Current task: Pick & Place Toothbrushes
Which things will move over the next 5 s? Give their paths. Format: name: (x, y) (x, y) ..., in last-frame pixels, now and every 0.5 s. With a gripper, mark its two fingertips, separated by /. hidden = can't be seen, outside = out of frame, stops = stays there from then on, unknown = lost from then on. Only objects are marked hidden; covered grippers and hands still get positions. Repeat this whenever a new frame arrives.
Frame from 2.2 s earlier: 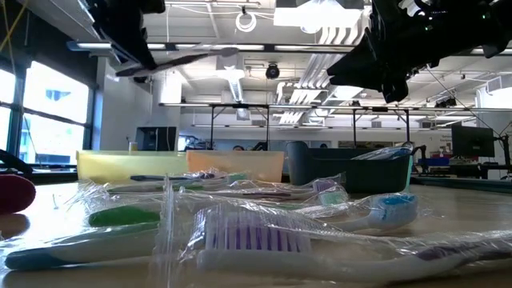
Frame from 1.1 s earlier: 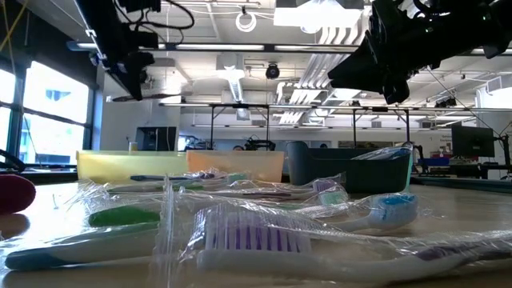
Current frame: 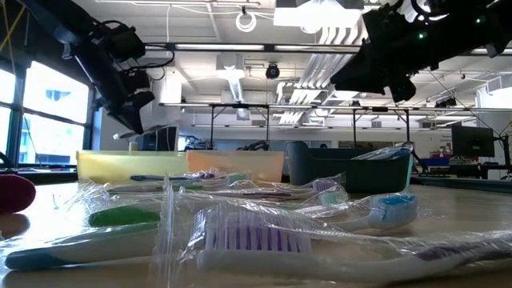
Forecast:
wrapped toothbrush with dark reddish-purple grip: (145, 132) (150, 156) hidden hidden hidden hidden hidden hidden hidden hidden hidden
robot's left gripper: (140, 132)/(140, 132) (139, 158)/(140, 158) (137, 171)/(138, 171) (136, 170)/(140, 171) (151, 156)/(157, 156) (175, 123)/(177, 120) (183, 104)/(183, 101) (175, 93)/(174, 91) (168, 86)/(168, 84) (175, 90)/(175, 89) (158, 118)/(158, 118)

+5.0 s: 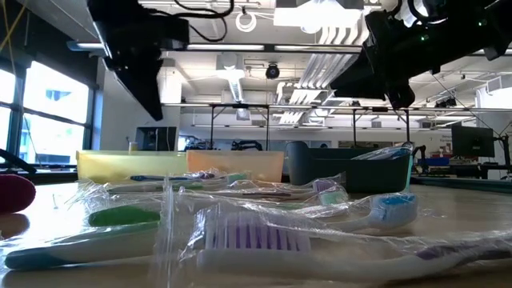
wrapped green and white toothbrush: (178, 185) (178, 185) (178, 185) (178, 185) (183, 186) (192, 185) (192, 185) (187, 182) (173, 170) (165, 150) (158, 131)
robot's left gripper: (158, 118)/(158, 118) (156, 122)/(156, 122) (152, 138)/(151, 138) (140, 168)/(138, 169) (149, 189)/(148, 192) (156, 195)/(154, 196) (153, 196)/(153, 196) (145, 196)/(145, 196) (144, 166)/(144, 166) (157, 144)/(157, 144) (123, 129)/(122, 129)

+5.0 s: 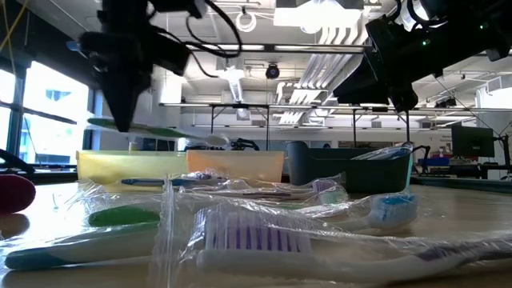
wrapped green and white toothbrush: (158, 131) (162, 93) (211, 103) (232, 100) (244, 113) (248, 142) (249, 155) (250, 158) hidden hidden hidden
robot's left gripper: (123, 129)/(122, 129) (138, 104)/(138, 104) (192, 115)/(193, 115) (223, 101)/(224, 100) (238, 124)/(239, 123) (242, 152)/(243, 151) (242, 159)/(243, 158) (241, 159)/(247, 154) (252, 139)/(256, 136) (241, 110)/(241, 109) (216, 79)/(216, 79)

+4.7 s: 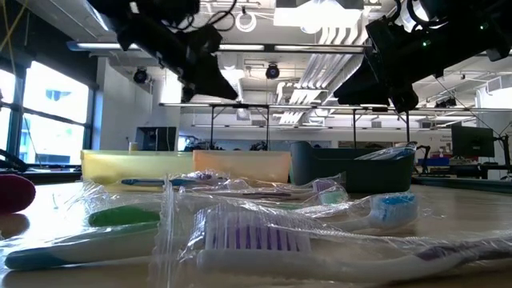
robot's left gripper: (234, 98)/(234, 98) (208, 52)/(208, 52) (175, 55)/(175, 55) (162, 54)/(162, 54) (158, 59)/(158, 59) stops
robot's right gripper: (335, 95)/(339, 101) (334, 95)/(338, 101) (334, 95)/(338, 101) (334, 95)/(338, 101) (329, 68)/(331, 74) (322, 35)/(322, 35) (290, 32)/(290, 32) (273, 35)/(273, 35) (275, 44)/(275, 44) (269, 98)/(269, 98) (277, 123)/(277, 124)

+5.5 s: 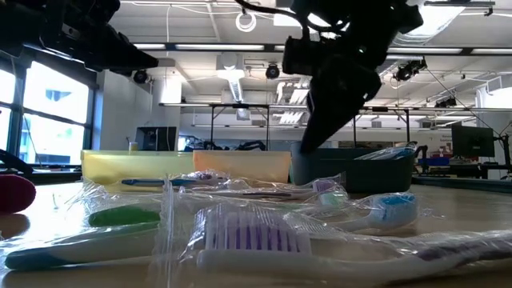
wrapped purple and white toothbrush: (264, 192) (264, 192) (264, 192) (263, 192) (262, 168) (260, 110) (258, 76) (256, 43) (254, 17) stops
robot's left gripper: (157, 63)/(157, 63) (157, 62)/(157, 62) (157, 63)/(157, 63) (157, 63)/(157, 63) (157, 63)/(157, 63) (161, 52)/(161, 52) (163, 47)/(162, 46) (180, 34)/(173, 20) (198, 10)/outside outside outside
robot's right gripper: (301, 153)/(301, 153) (301, 179)/(300, 176) (303, 201)/(303, 197) (306, 202)/(305, 202) (311, 196)/(311, 196) (298, 122)/(298, 122) (277, 45)/(277, 45) (258, 24)/(258, 24) stops

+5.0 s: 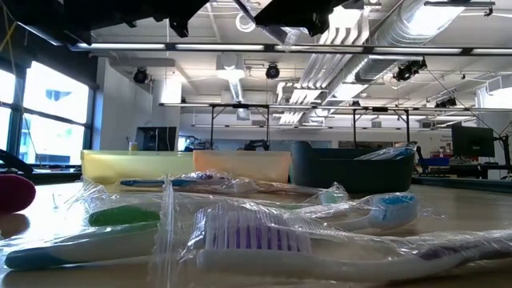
wrapped purple and white toothbrush: (254, 17) (253, 19) (251, 21) (251, 21) (252, 19) (252, 19) (251, 21) (244, 23) (207, 40) (182, 65) (162, 90)
robot's left gripper: outside outside outside (242, 3)/outside outside outside (238, 0)/outside (238, 4)/(236, 1) (204, 30)/(205, 29) (175, 53)/(177, 54) (166, 87)/(168, 88)
robot's right gripper: (258, 22)/(258, 22) (258, 24)/(258, 24) (258, 26)/(258, 26) (259, 28)/(259, 29) (259, 27)/(259, 27) (257, 22)/(258, 25) (257, 13)/(263, 25) outside/(307, 4) (310, 32)/(313, 46) (277, 82)/(283, 90) (263, 73)/(268, 83)

